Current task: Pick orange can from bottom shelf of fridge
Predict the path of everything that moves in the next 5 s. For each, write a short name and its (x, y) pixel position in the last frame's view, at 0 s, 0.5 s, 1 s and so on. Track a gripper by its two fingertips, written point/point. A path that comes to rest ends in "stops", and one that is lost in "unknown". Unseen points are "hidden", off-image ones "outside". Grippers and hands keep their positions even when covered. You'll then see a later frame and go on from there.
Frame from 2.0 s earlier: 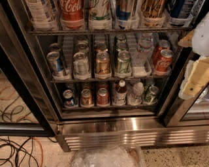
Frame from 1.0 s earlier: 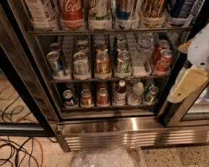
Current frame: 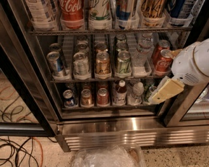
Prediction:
robot gripper: (150, 101)/(170, 53) (147, 100)/(169, 54) (137, 99)/(163, 57) (124, 98)/(154, 61) (110, 99)/(144, 68) (103, 98)/(139, 69) (101, 97)/(138, 70) (100, 102)/(138, 77) (97, 113)/(135, 88) (92, 120)/(130, 98) (89, 115)/(125, 99)

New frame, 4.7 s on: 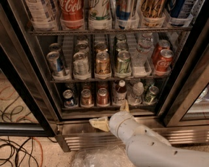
robot gripper: (89, 121)/(126, 100) (89, 112)/(124, 99) (88, 111)/(121, 101) (86, 113)/(119, 102) (81, 120)/(113, 105) (75, 126)/(107, 107) (75, 126)/(107, 107) (73, 125)/(105, 106) (72, 124)/(104, 106) (71, 123)/(103, 106) (67, 121)/(100, 105)

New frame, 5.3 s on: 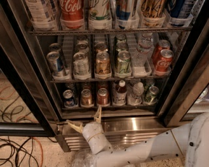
robot gripper: (67, 120)/(100, 105) (68, 116)/(100, 105) (70, 114)/(98, 104) (75, 110)/(93, 105) (77, 109)/(92, 105) (76, 108)/(93, 103) (76, 105)/(95, 99) (76, 102)/(94, 96) (76, 100)/(94, 95) (77, 98)/(95, 94) (78, 97)/(95, 93)

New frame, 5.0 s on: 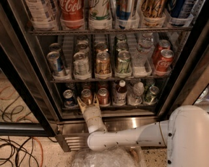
orange can: (87, 97) (87, 97) (87, 97) (87, 97) (87, 96) (85, 95) (85, 95) (87, 98) (89, 101) (90, 105) (92, 108)
robot gripper: (78, 97)/(95, 93) (80, 97)/(94, 93) (80, 97)/(94, 94) (80, 96)/(94, 93) (79, 96)/(93, 92) (77, 95)/(92, 91) (77, 96)/(92, 91) (79, 99)/(93, 92) (81, 103)/(94, 95) (82, 108)/(96, 98) (84, 113)/(97, 101)

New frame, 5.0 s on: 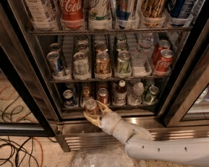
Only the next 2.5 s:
orange can: (92, 108) (93, 113) (94, 118) (94, 118) (92, 115) (91, 112)
robot gripper: (84, 113)/(97, 101) (85, 118)/(98, 105) (85, 123)/(99, 110) (85, 124)/(99, 110) (84, 122)/(98, 107) (82, 120)/(97, 104)

